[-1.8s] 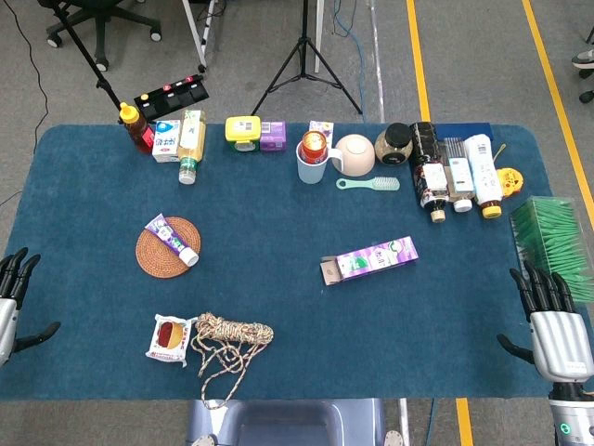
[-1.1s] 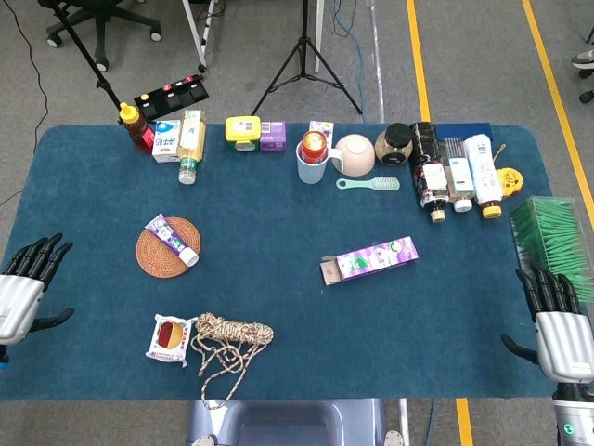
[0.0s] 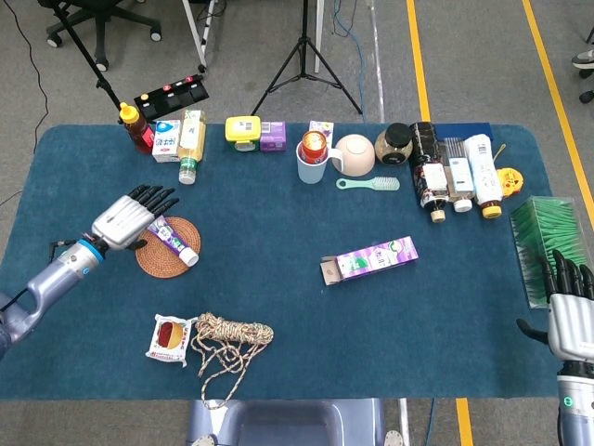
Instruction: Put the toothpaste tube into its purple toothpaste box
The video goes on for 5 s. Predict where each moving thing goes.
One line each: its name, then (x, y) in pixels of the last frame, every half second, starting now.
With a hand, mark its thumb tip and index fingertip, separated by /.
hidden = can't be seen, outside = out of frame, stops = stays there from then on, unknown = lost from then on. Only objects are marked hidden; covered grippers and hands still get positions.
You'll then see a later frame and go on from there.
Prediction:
purple toothpaste tube with white cap: (173, 240) (173, 240) (175, 240) (178, 241) (180, 241) (176, 236) (163, 236) (137, 235) (125, 235) stops
left robot hand: (146, 242)/(178, 200) (154, 246)/(187, 205) (164, 242)/(187, 216) (169, 243)/(187, 223) (172, 243)/(185, 226) (167, 239)/(178, 221) (152, 240)/(161, 221) (123, 241)/(130, 220) (112, 242)/(117, 222) (111, 242)/(115, 222) (115, 244)/(119, 224)
right robot hand: (518, 321)/(542, 257) (522, 320)/(545, 256) (522, 319)/(546, 255) (521, 320)/(545, 255) (519, 321)/(543, 256) (511, 319)/(529, 254) (483, 306)/(475, 242) (441, 298)/(412, 242) (418, 283)/(387, 233) (409, 276)/(386, 237) (401, 278)/(384, 244)

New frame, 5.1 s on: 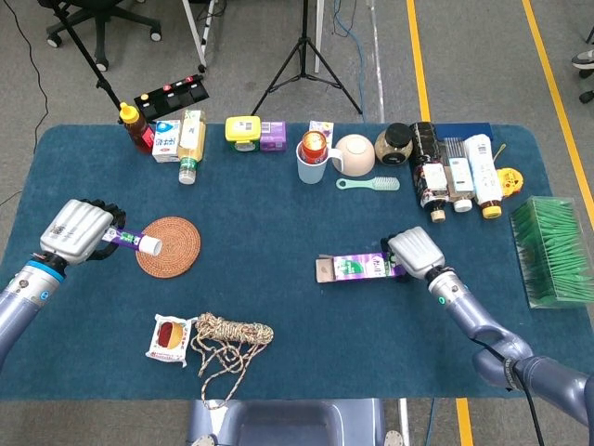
purple toothpaste tube with white cap: (128, 239) (153, 243) (193, 254) (217, 258) (226, 258) (231, 260) (238, 263) (238, 262) (239, 259) (246, 259) (254, 263)
purple toothpaste box: (366, 267) (341, 269) (324, 266) (311, 271) (300, 274) (295, 274) (295, 273) (297, 272) (300, 272) (293, 275) (290, 273)
left robot hand: (116, 244)/(121, 225) (140, 247)/(148, 227) (179, 259)/(189, 238) (202, 263)/(214, 241) (211, 262)/(224, 241) (218, 263)/(230, 243) (225, 267)/(238, 246) (225, 266)/(239, 245) (225, 263)/(239, 242) (231, 263)/(245, 242) (235, 267)/(251, 245)
right robot hand: (399, 279)/(383, 245) (374, 284)/(362, 249) (358, 285)/(349, 248) (346, 292)/(338, 252) (337, 295)/(328, 255) (332, 295)/(324, 256) (331, 295)/(324, 256) (334, 294)/(326, 254) (336, 295)/(329, 255) (329, 299)/(324, 258) (324, 298)/(321, 258)

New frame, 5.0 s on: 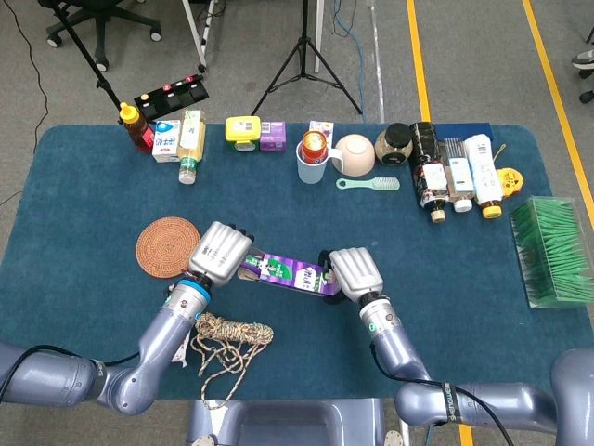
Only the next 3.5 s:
purple toothpaste tube with white cap: (254, 263) (262, 265) (270, 259) (268, 248) hidden hidden hidden hidden
purple toothpaste box: (290, 273) (288, 273) (294, 269) (297, 260) (305, 256) (338, 250) (363, 244) (374, 242)
left robot hand: (235, 267)/(251, 245) (241, 270)/(259, 242) (239, 265)/(265, 219) (199, 241)/(219, 183) (160, 231)/(176, 172) (147, 236)/(162, 177) (138, 238)/(153, 179) (124, 248)/(134, 186)
right robot hand: (324, 298)/(321, 258) (322, 298)/(319, 258) (327, 296)/(326, 257) (327, 291)/(328, 252) (334, 284)/(334, 247) (370, 270)/(367, 233) (395, 265)/(387, 224) (412, 266)/(401, 214)

